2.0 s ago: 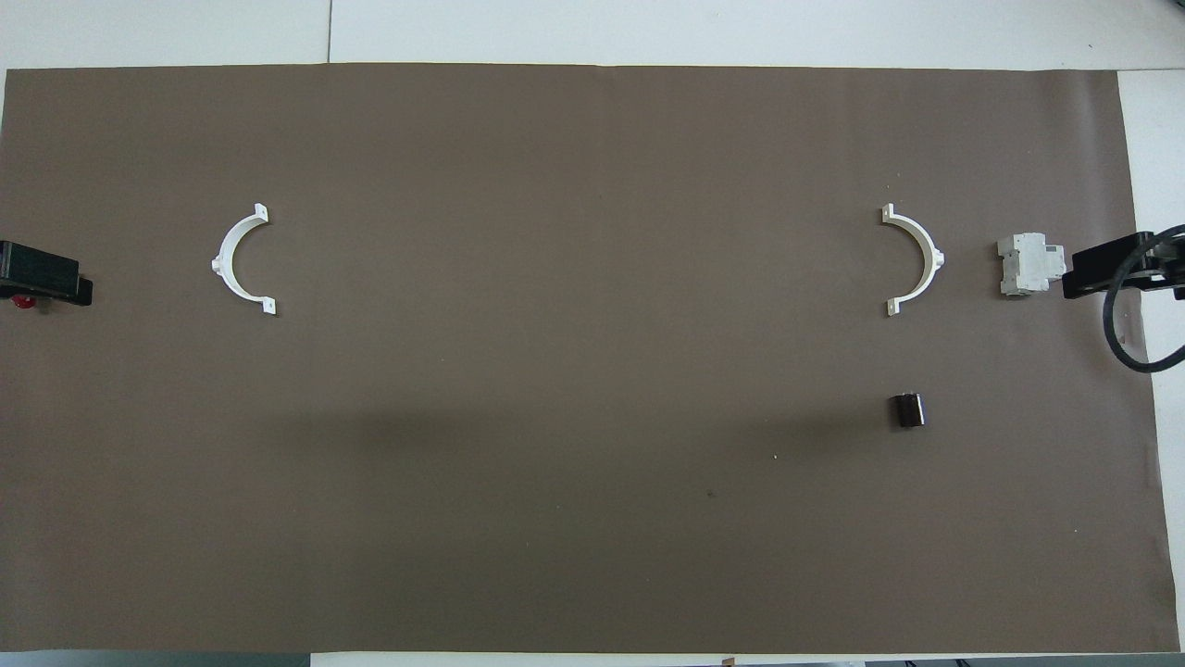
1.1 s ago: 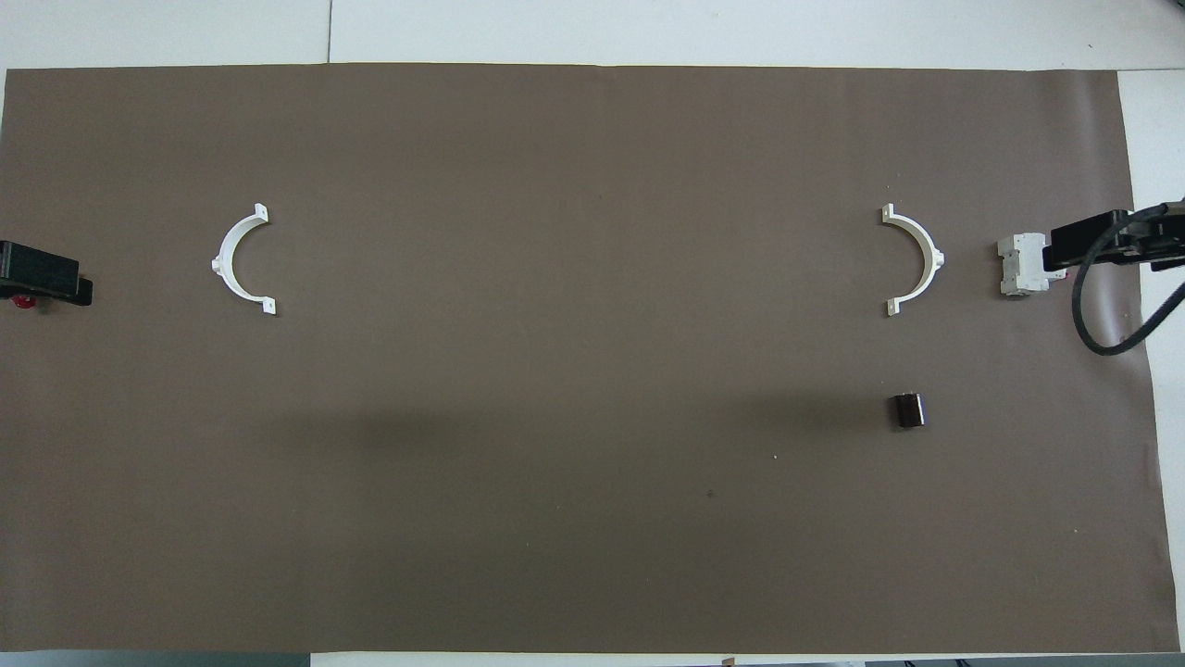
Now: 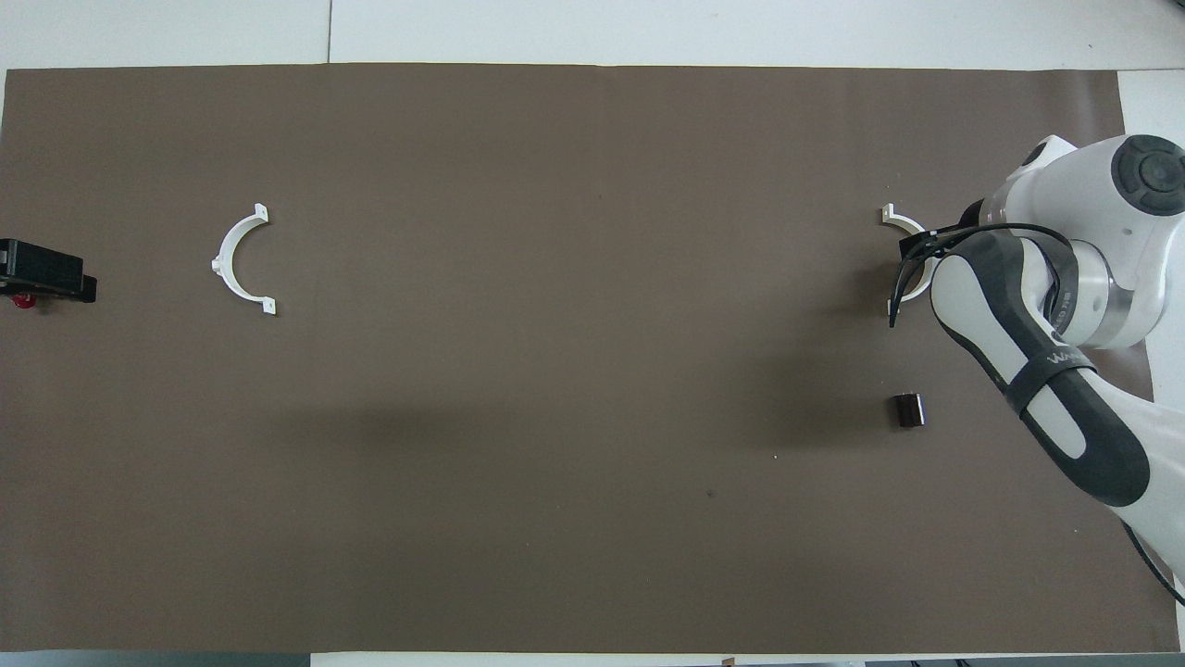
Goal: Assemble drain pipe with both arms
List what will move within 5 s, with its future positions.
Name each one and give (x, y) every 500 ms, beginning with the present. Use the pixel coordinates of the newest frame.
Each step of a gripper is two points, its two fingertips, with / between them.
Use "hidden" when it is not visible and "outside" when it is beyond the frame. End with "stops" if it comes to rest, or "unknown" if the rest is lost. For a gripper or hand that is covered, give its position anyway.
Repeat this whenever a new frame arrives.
white half-ring pipe clamp: (243, 259) (243, 259) (243, 259) (243, 259) (243, 259) (244, 259) (279, 252) (383, 238) (493, 269) (536, 272) (560, 286)
white half-ring pipe clamp: (915, 259) (915, 260) (907, 262) (765, 244) (657, 281) (635, 296) stops
robot's left gripper: (81, 289)/outside (152, 270)/(64, 274) (226, 249)/(153, 252) (257, 257)/(193, 260) (249, 258)/(190, 262) (229, 259)/(208, 261) (246, 245)/(232, 245) (368, 233)/(353, 233) (483, 259)/(468, 257) (528, 261)/(514, 258) (551, 276)/(537, 273)
robot's right gripper: (969, 243)/(910, 253) (960, 252)/(915, 259) (939, 256)/(926, 258) (808, 229)/(793, 230) (660, 287)/(647, 288) (663, 296)/(649, 297) (724, 257)/(660, 257) (1028, 254)/(926, 251) (1115, 308)/(1011, 308) stops

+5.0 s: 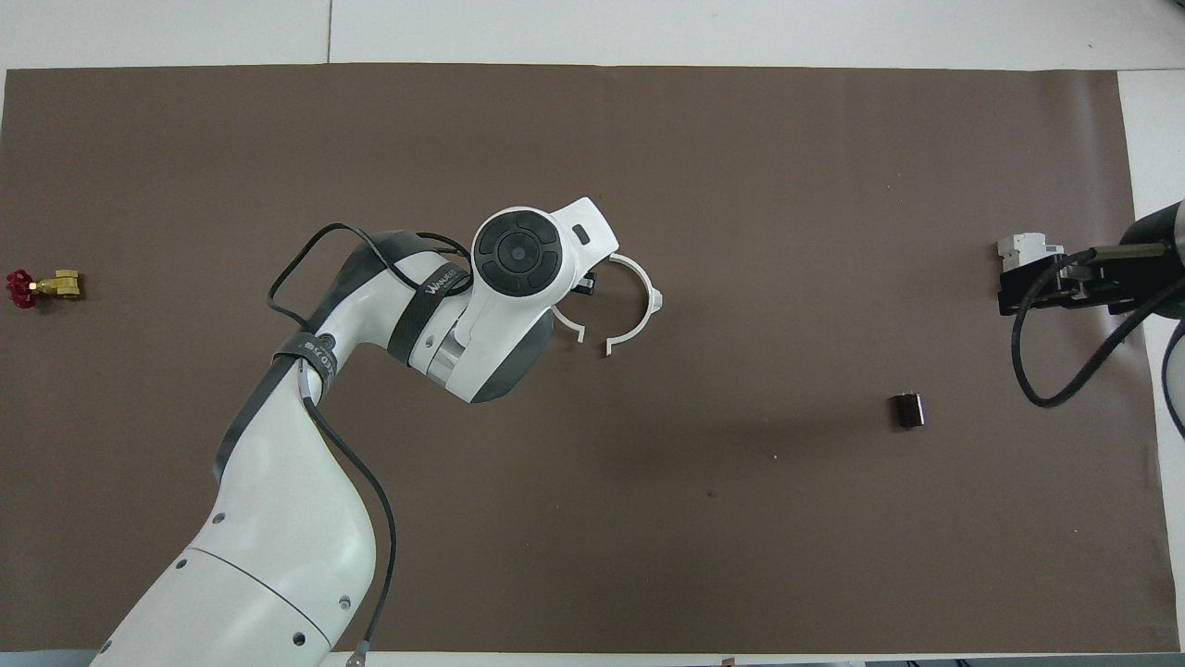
white half-ring pipe clamp: (559, 285) (575, 296) stops
robot's left gripper: (550, 275)/(536, 272) (564, 288)/(551, 285) (566, 289)/(553, 285) (566, 287)/(552, 284) (565, 283)/(551, 280) (565, 283)/(552, 280) (566, 283)/(552, 280) (568, 283)/(553, 279) (588, 285)/(534, 272) (495, 255)/(425, 250) (323, 238)/(246, 249)
robot's right gripper: (1110, 302)/(1007, 303) (1110, 301)/(1008, 303) (1124, 301)/(1021, 303) (1161, 302)/(1058, 302) (1172, 291)/(1066, 293) stops

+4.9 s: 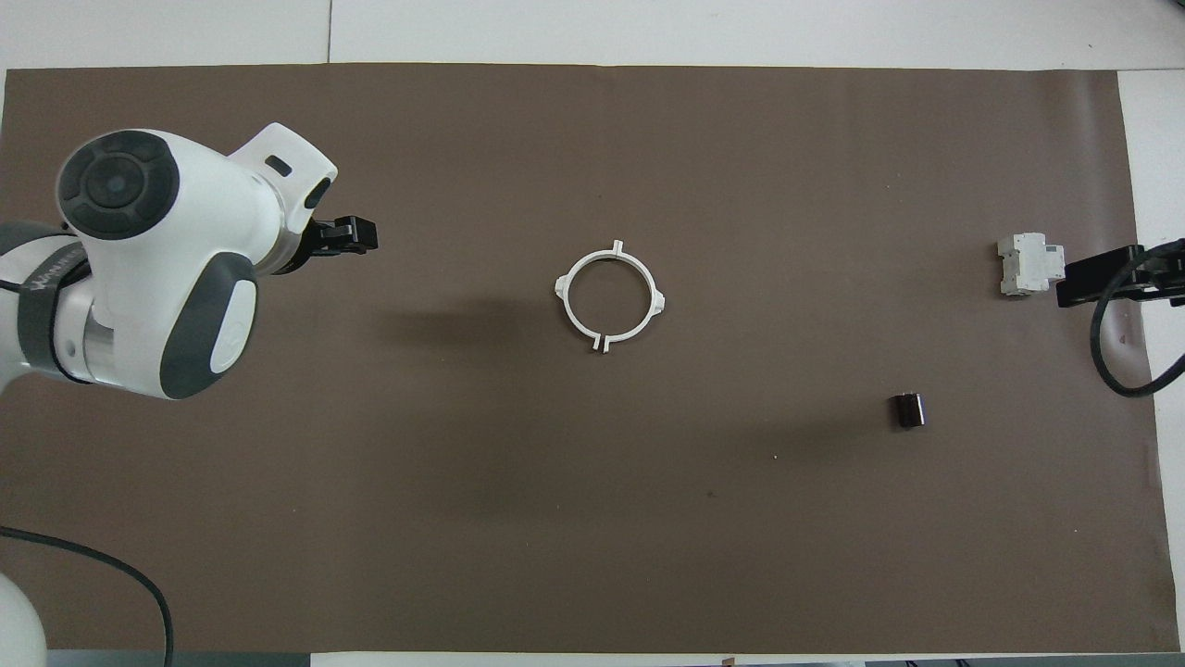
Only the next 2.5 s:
robot's left gripper: (354, 241)/(278, 252) (228, 250)/(146, 259) (131, 255)/(38, 266) (71, 277)/outside (75, 304)/outside (69, 298)/outside

